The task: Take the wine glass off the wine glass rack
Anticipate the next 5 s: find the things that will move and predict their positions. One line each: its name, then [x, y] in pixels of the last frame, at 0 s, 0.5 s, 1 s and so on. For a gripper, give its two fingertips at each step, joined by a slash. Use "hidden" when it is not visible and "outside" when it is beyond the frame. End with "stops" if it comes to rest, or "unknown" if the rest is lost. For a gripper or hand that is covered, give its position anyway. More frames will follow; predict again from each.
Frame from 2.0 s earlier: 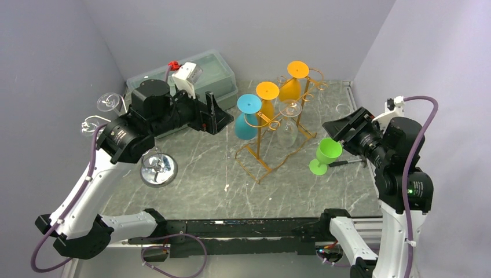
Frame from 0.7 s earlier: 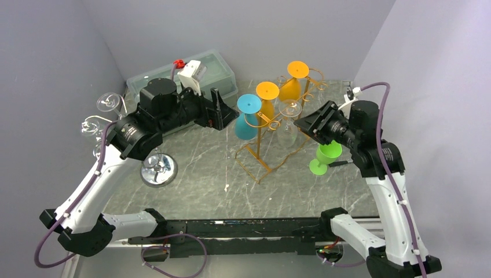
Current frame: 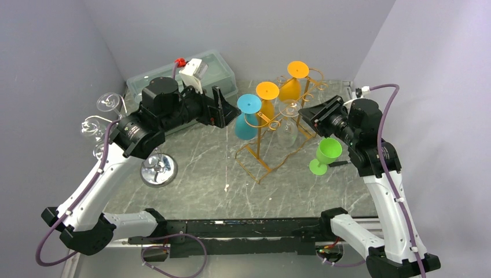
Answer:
clear wine glass: [288, 126] [288, 126] [288, 126] [288, 124] [288, 125] [288, 125] [289, 127] [294, 126] [297, 127] [301, 129] [309, 130]
robot's left gripper: [219, 104]/[240, 111] [220, 104]/[241, 110] [223, 103]/[243, 109] [224, 103]/[244, 108] [224, 103]/[244, 108] [224, 103]/[244, 108] [224, 103]/[244, 108] [225, 105]/[245, 109] [226, 104]/[245, 109] [230, 107]/[249, 112] [240, 115]/[255, 122]
robot's right gripper: [300, 110]/[304, 116] [298, 109]/[300, 113] [295, 110]/[297, 113] [294, 111]/[295, 111] [296, 112]/[296, 113] [296, 112]/[296, 114] [296, 111]/[297, 113] [297, 113]/[297, 113] [303, 114]/[303, 115] [305, 117]/[305, 118] [314, 124]/[314, 124]

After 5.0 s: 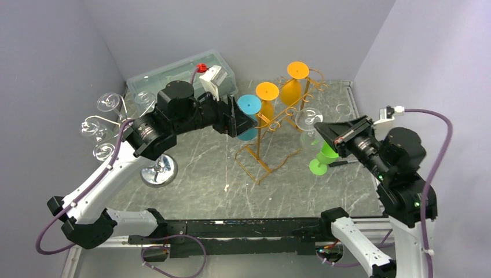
clear wine glass: [310, 131] [310, 122] [310, 113] [309, 106] [307, 94] [296, 95] [271, 93] [266, 77] [273, 70] [275, 63] [279, 61]
robot's left gripper: [242, 115]/[256, 122] [279, 108]/[287, 111] [295, 105]/[300, 105] [302, 104]/[304, 103] [303, 98]/[303, 98] [296, 101]/[296, 101] [262, 106]/[262, 106] [257, 82]/[257, 82] [258, 74]/[258, 74] [256, 67]/[256, 67] [253, 65]/[253, 65]
robot's right gripper: [316, 123]/[316, 123] [322, 112]/[322, 113] [315, 107]/[315, 107] [312, 101]/[312, 102] [312, 96]/[312, 96] [307, 83]/[317, 85] [300, 61]/[314, 61] [302, 60]/[304, 57] [299, 65]/[300, 59] [296, 68]/[293, 61] [301, 76]/[292, 62]

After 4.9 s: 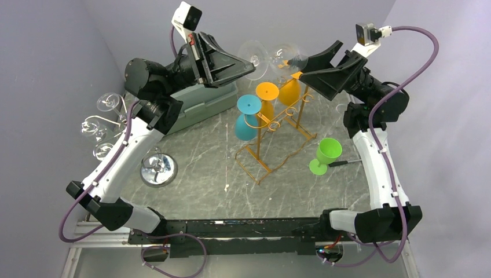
clear wine glass: [278, 61] [286, 59] [291, 59] [296, 60] [299, 60] [296, 55] [292, 54] [289, 53] [293, 58] [307, 53] [338, 28]
robot's left gripper: [253, 65]/[253, 65] [255, 64]/[255, 64] [257, 61]/[257, 61] [247, 59]/[247, 59] [254, 65]/[236, 58] [225, 82]/[222, 83] [206, 96]/[218, 101] [194, 102]/[211, 112] [194, 104]/[213, 117] stops
robot's right gripper: [300, 75]/[292, 62] [302, 73]/[290, 57] [305, 69]/[295, 56] [310, 69]/[308, 67] [313, 75]/[311, 70] [304, 63]/[303, 60] [300, 55]/[300, 54] [300, 50]/[300, 50] [300, 50]/[300, 52] [301, 51]/[302, 54] [345, 27]/[346, 27]

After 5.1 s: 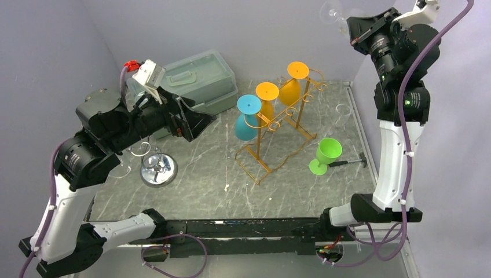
clear wine glass: [348, 21] [354, 41] [347, 74] [339, 92] [337, 97] stops
robot's left gripper: [195, 102]/[215, 114] [198, 101]/[219, 113] [208, 100]/[229, 112] [211, 102]/[232, 114] [211, 100]/[231, 112] [210, 99]/[230, 110] [210, 99]/[230, 109] [211, 97]/[231, 108] [216, 95]/[236, 104] [225, 93]/[242, 93] [230, 102]/[244, 97]
robot's right gripper: [352, 19]/[353, 20] [359, 32]/[360, 32] [346, 70]/[347, 70] [339, 86]/[339, 86] [335, 93]/[335, 93] [333, 91]/[337, 94] [330, 87]/[338, 92] [335, 78]/[347, 86] [346, 66]/[364, 78] [341, 66]/[362, 79] [329, 71]/[349, 82]

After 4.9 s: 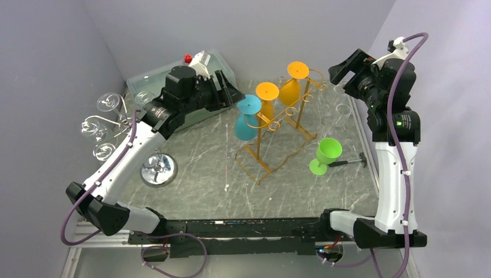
blue wine glass: [247, 119] [247, 119] [247, 119] [245, 117] [241, 111] [240, 106] [239, 106] [234, 102] [231, 88] [228, 73] [235, 68]
robot's left gripper: [230, 100]/[244, 96] [236, 104]/[245, 99] [241, 106]/[245, 103] [242, 102]/[242, 101] [239, 97]/[239, 97] [234, 91]/[234, 91] [235, 92]/[235, 92] [230, 89]/[230, 89] [226, 77]/[226, 77] [218, 60]/[218, 60] [219, 57]/[219, 57]
robot's right gripper: [331, 69]/[351, 80] [325, 71]/[344, 81] [321, 72]/[340, 82] [319, 72]/[337, 82] [318, 73]/[336, 82] [316, 73]/[334, 82] [315, 73]/[333, 82] [311, 74]/[330, 82] [301, 73]/[319, 78] [283, 76]/[298, 76] [269, 83]/[279, 81]

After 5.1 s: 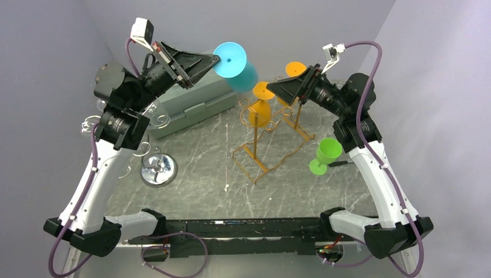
blue wine glass: [236, 68] [246, 69] [254, 66] [268, 72] [278, 78] [284, 118] [292, 165] [307, 183] [305, 180] stops
robot's left gripper: [218, 56]/[218, 56] [221, 55]/[221, 55] [223, 53]/[223, 53] [223, 53]/[223, 53] [219, 81]/[212, 74] [187, 96]/[199, 96] [191, 104]/[207, 105] [193, 106]/[210, 107] [195, 104]/[214, 105] [203, 102]/[223, 103] [222, 87]/[246, 91]
robot's right gripper: [268, 84]/[277, 81] [266, 78]/[268, 73] [273, 78]/[266, 69] [280, 80]/[279, 79] [286, 87]/[285, 87] [288, 120]/[288, 120] [289, 169]/[289, 169] [301, 184]/[301, 184] [296, 182]/[297, 181] [290, 172]/[304, 171] [291, 145]/[309, 145]

